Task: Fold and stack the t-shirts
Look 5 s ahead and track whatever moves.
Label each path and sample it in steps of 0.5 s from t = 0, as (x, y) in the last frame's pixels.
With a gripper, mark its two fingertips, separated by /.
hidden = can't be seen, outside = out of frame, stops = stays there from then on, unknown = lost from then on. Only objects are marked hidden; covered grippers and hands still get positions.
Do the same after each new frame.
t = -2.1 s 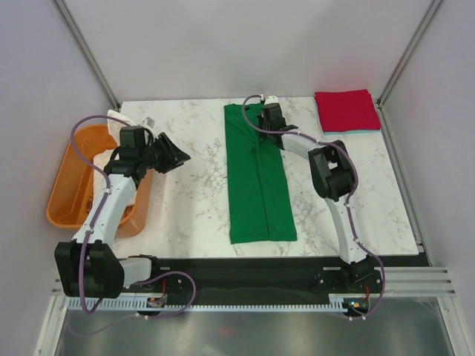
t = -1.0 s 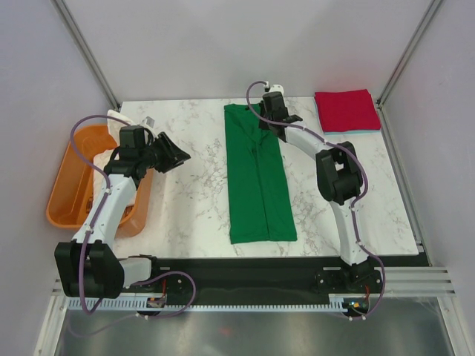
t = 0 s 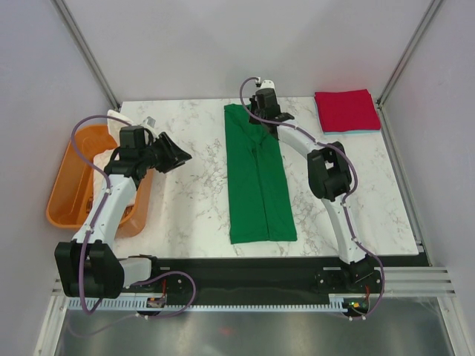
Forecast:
robot's left gripper: (184, 161)/(190, 156) (185, 162)/(191, 157) (185, 161)/(191, 157) (185, 161)/(191, 157) (197, 169)/(205, 166) (215, 220)/(223, 219) (213, 257)/(222, 258) (227, 244)/(236, 241) (232, 240)/(237, 238) (235, 239)/(235, 239) (233, 247)/(233, 247)
robot's right gripper: (250, 115)/(250, 115) (241, 124)/(241, 124) (239, 121)/(239, 121) (235, 118)/(235, 118) (234, 121)/(235, 121) (250, 102)/(262, 103) (287, 213)/(311, 218) (296, 233)/(304, 235) (292, 238)/(299, 239) (293, 240)/(293, 240) (292, 245)/(292, 245)

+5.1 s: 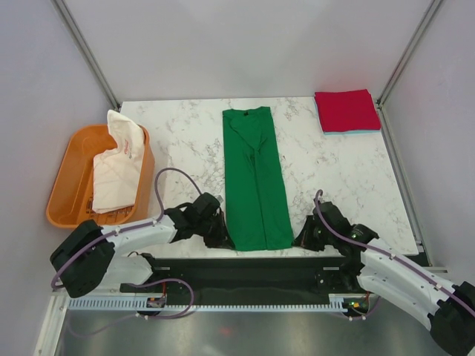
green t-shirt: (255, 183) (252, 167) (252, 154) (253, 149) (252, 148) (252, 147) (252, 147) (252, 147) (253, 161) (254, 175) (254, 177)
robot's left gripper: (234, 246)/(234, 246) (237, 202)/(237, 202) (232, 156)/(232, 156) (233, 147)/(233, 147) (232, 144)/(232, 144) (217, 148)/(224, 142) (225, 175)/(232, 171) (226, 184)/(230, 182) (225, 200)/(225, 200) (218, 200)/(226, 196) (225, 172)/(233, 169)
robot's right gripper: (292, 245)/(292, 245) (275, 202)/(275, 202) (270, 152)/(270, 152) (272, 138)/(272, 138) (273, 141)/(273, 141) (278, 144)/(289, 145) (279, 170)/(288, 171) (279, 176)/(284, 176) (286, 196)/(286, 196) (288, 194)/(296, 195) (276, 171)/(287, 168)

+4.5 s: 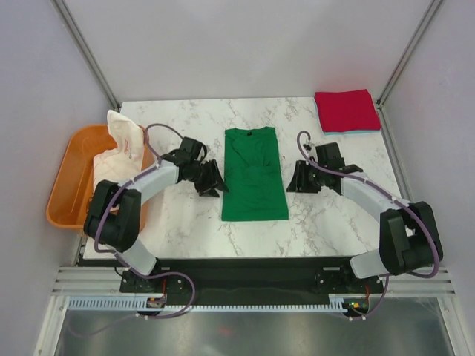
green t-shirt: (254, 177) (254, 177) (254, 177) (254, 177) (255, 175) (257, 172) (259, 171) (259, 170) (258, 169) stops
robot's left gripper: (219, 195)/(227, 191) (224, 173)/(233, 170) (225, 169)/(232, 167) (229, 169)/(230, 169) (228, 167)/(228, 167) (229, 165)/(229, 165) (227, 163)/(233, 161) (233, 172)/(237, 171) (236, 179)/(240, 178) (231, 173)/(238, 170) (236, 163)/(243, 160)
robot's right gripper: (287, 190)/(295, 191) (276, 171)/(287, 168) (277, 168)/(280, 167) (276, 170)/(277, 169) (280, 167)/(280, 167) (282, 163)/(282, 163) (283, 161)/(287, 161) (286, 161)/(294, 162) (284, 171)/(288, 171) (286, 174)/(289, 174) (281, 167)/(283, 168)

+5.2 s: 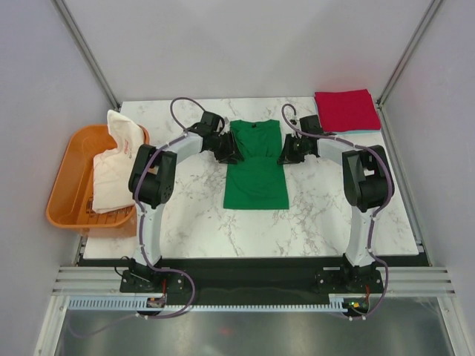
green t-shirt: (256, 166) (257, 165) (257, 165) (257, 165) (257, 165) (257, 165) (257, 172) (256, 183) (255, 176) (254, 164) (253, 156)
robot's left gripper: (237, 162)/(243, 160) (222, 155)/(233, 149) (214, 202)/(225, 197) (218, 210)/(227, 205) (223, 209)/(230, 204) (227, 206)/(229, 205) (227, 213)/(227, 213) (231, 226)/(231, 226) (234, 204)/(234, 204) (227, 158)/(227, 158) (228, 133)/(228, 133)
robot's right gripper: (279, 162)/(280, 163) (283, 164)/(293, 167) (295, 192)/(305, 199) (288, 202)/(297, 210) (287, 202)/(293, 208) (287, 204)/(289, 206) (292, 208)/(292, 208) (298, 215)/(298, 215) (298, 198)/(298, 198) (285, 147)/(285, 147) (277, 129)/(277, 129)

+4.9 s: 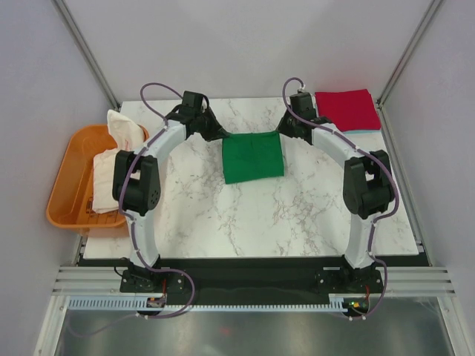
green t-shirt: (253, 156) (251, 151) (251, 149) (250, 149) (251, 149) (253, 157) (254, 167) (253, 166) stops
robot's left gripper: (228, 135)/(228, 135) (224, 130)/(224, 130) (223, 127)/(226, 124) (223, 133)/(230, 129) (237, 164)/(244, 162) (233, 171)/(239, 167) (228, 176)/(235, 172) (238, 151)/(245, 148) (233, 149)/(240, 145) (230, 146)/(237, 142) (228, 182)/(235, 179)
robot's right gripper: (278, 129)/(278, 129) (278, 123)/(278, 123) (273, 122)/(279, 124) (274, 135)/(287, 136) (272, 158)/(282, 158) (276, 169)/(276, 169) (278, 180)/(287, 181) (278, 156)/(289, 157) (284, 151)/(284, 151) (277, 146)/(289, 148) (272, 143)/(284, 145)

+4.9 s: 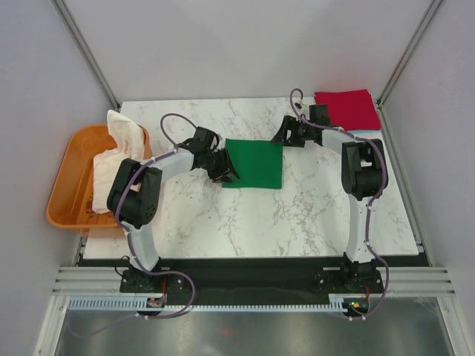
green t-shirt: (253, 164) (249, 161) (248, 161) (247, 161) (246, 161) (246, 161) (246, 161) (247, 161) (244, 164) (241, 165) (245, 161)
robot's left gripper: (231, 181)/(238, 177) (218, 173)/(224, 169) (216, 170)/(222, 167) (216, 170)/(222, 167) (216, 171)/(222, 167) (216, 171)/(222, 167) (216, 171)/(221, 167) (216, 171)/(221, 168) (216, 171)/(222, 168) (215, 173)/(221, 169) (210, 173)/(218, 169)
robot's right gripper: (272, 142)/(284, 145) (272, 145)/(284, 146) (272, 151)/(283, 153) (271, 154)/(280, 156) (270, 156)/(278, 160) (268, 156)/(276, 160) (264, 157)/(275, 160) (275, 160)/(275, 161) (271, 162)/(271, 162) (264, 162)/(264, 162) (277, 156)/(277, 156)

